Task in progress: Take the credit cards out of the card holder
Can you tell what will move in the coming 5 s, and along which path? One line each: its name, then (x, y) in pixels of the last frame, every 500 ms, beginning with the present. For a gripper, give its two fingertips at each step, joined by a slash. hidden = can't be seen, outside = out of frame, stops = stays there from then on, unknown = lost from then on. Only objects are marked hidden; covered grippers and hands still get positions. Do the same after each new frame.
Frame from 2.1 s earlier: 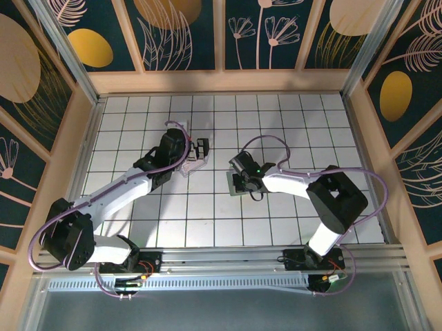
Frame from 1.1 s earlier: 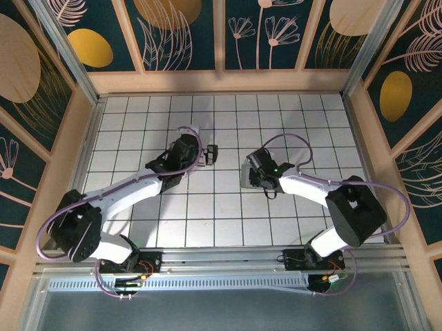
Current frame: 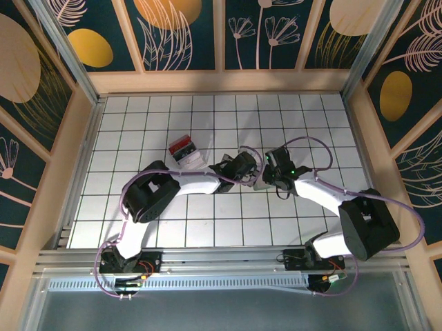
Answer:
green card holder: (271, 175) (269, 173) (266, 172) (260, 172) (254, 172) stops
robot's left gripper: (234, 159)/(255, 170) (233, 160)/(254, 170) (229, 159)/(250, 168) (219, 161)/(240, 170) (214, 159)/(236, 168) stops
robot's right gripper: (268, 173)/(274, 174) (277, 170)/(284, 172) (284, 167)/(291, 169) (277, 164)/(282, 166) (259, 171)/(262, 172) (255, 173)/(257, 174) (252, 173)/(257, 174) (251, 173)/(256, 174) stops

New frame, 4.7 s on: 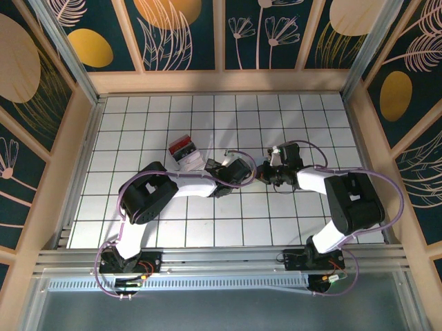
pale pink card: hidden hidden hidden hidden (251, 171) (252, 171) (254, 170) (256, 169) (259, 166) (262, 163) (264, 159)
robot's left gripper: (215, 163)/(236, 171) (212, 162)/(234, 170) (212, 161)/(233, 170) (212, 161)/(233, 170) (212, 161)/(233, 170) (212, 158)/(233, 167) (221, 152)/(244, 160) (223, 159)/(244, 168) (222, 159)/(243, 168) (222, 159)/(243, 168) (222, 152)/(245, 159)
robot's right gripper: (252, 174)/(252, 174) (253, 173)/(253, 173) (252, 173)/(253, 174) (251, 170)/(253, 171) (254, 171)/(254, 171) (259, 169)/(259, 169) (260, 170)/(260, 170) (260, 171)/(260, 171) (263, 170)/(263, 170) (269, 166)/(269, 166) (272, 161)/(272, 161)

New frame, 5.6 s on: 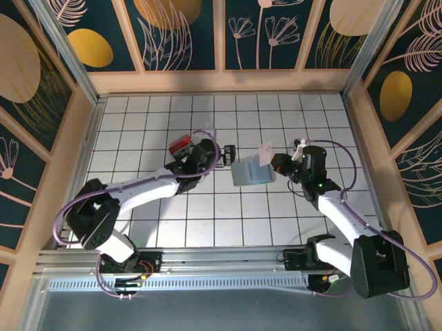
pale pink card: (265, 154) (258, 147) (252, 143) (248, 142) (247, 143) (232, 141) (212, 139) hidden hidden hidden hidden
robot's left gripper: (207, 146)/(231, 146) (220, 140)/(239, 140) (238, 143)/(248, 144) (244, 141)/(248, 141) (246, 140)/(246, 140) (236, 137)/(236, 137) (207, 139)/(208, 139) (198, 143)/(198, 143) (193, 148)/(193, 149) (192, 155)/(192, 156) (192, 158)/(193, 159)
robot's right gripper: (272, 156)/(272, 156) (266, 151)/(266, 151) (261, 147)/(261, 147) (256, 148)/(256, 148) (255, 149)/(256, 149) (259, 148)/(267, 149) (266, 149)/(277, 152) (270, 149)/(283, 153) stops

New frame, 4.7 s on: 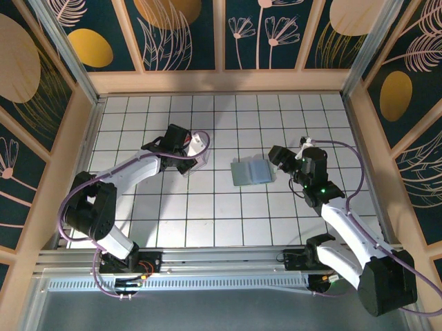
robot's left gripper: (192, 157)/(192, 157) (193, 158)/(193, 159) (193, 159)/(193, 159) (194, 158)/(195, 159) (192, 154)/(195, 158) (182, 135)/(193, 146) (157, 125)/(182, 134) (132, 136)/(160, 133) (112, 146)/(138, 135) (107, 154)/(131, 142) (102, 155)/(126, 143)
robot's right gripper: (272, 148)/(286, 153) (273, 148)/(286, 154) (273, 148)/(286, 154) (273, 148)/(286, 154) (273, 148)/(286, 154) (273, 148)/(286, 154) (275, 147)/(290, 153) (286, 147)/(307, 157) (307, 146)/(330, 159) (317, 151)/(341, 164) (319, 151)/(343, 162)

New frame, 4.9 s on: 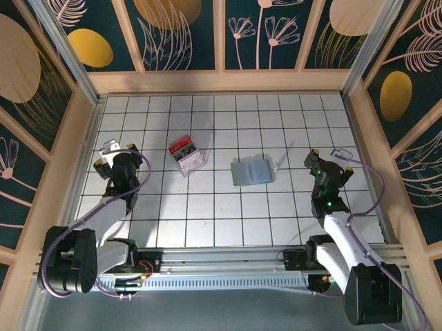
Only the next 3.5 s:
robot's left gripper: (103, 158)/(126, 145) (109, 154)/(134, 145) (116, 152)/(141, 147) stops
robot's right gripper: (319, 152)/(343, 163) (319, 148)/(344, 159) (318, 150)/(342, 161) (316, 150)/(340, 160) (305, 153)/(329, 159) (302, 151)/(326, 156) (299, 147)/(323, 149) (299, 147)/(323, 149)

